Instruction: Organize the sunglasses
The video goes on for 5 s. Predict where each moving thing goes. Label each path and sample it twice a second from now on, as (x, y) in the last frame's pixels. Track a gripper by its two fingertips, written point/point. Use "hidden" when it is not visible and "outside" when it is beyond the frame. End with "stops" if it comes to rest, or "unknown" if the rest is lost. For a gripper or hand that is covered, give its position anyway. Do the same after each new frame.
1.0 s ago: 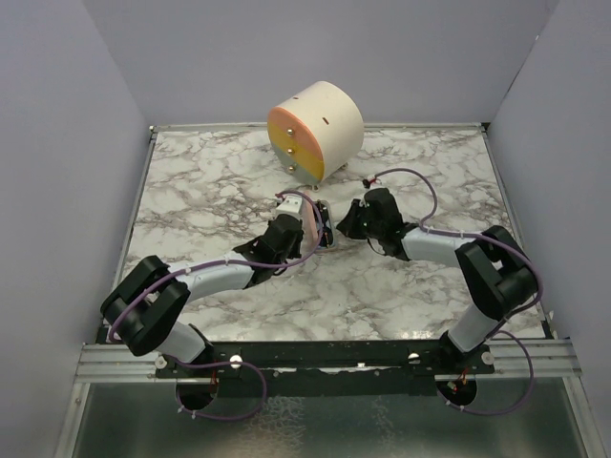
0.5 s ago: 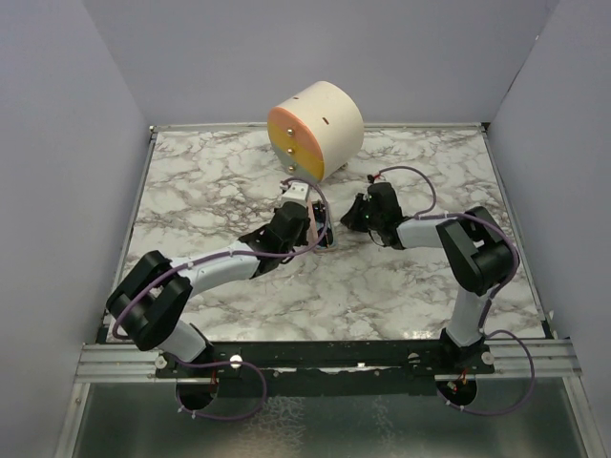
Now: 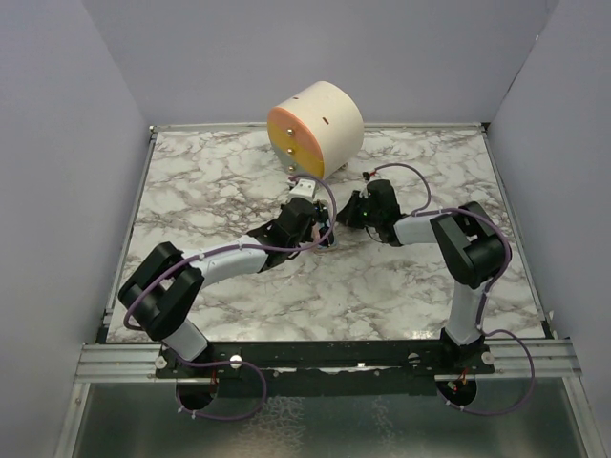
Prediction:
robot's left gripper: (304, 222)/(309, 223) (306, 223)/(311, 224) (304, 221)/(309, 221) (301, 227)/(304, 227) (295, 226)/(299, 226) (295, 226)/(300, 225) (299, 228)/(304, 227) (300, 228)/(304, 227) (306, 225)/(308, 225) (314, 222)/(316, 222) (314, 233)/(318, 232)
robot's right gripper: (336, 218)/(337, 218) (332, 219)/(333, 219) (330, 220)/(330, 220) (329, 226)/(330, 226) (330, 233)/(331, 233) stops

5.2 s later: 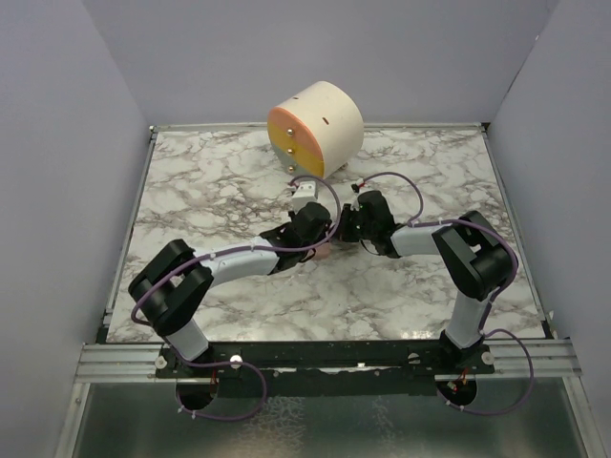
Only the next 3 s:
robot's left gripper: (317, 227)/(322, 226) (317, 214)/(322, 215) (302, 214)/(309, 215) (292, 218)/(305, 219) (281, 221)/(300, 221) (260, 228)/(294, 228) (249, 237)/(283, 237)
robot's right gripper: (330, 232)/(331, 232) (334, 232)/(337, 232) (337, 227)/(345, 227) (336, 226)/(351, 226) (335, 223)/(361, 223) (341, 219)/(369, 220) (342, 213)/(372, 215)

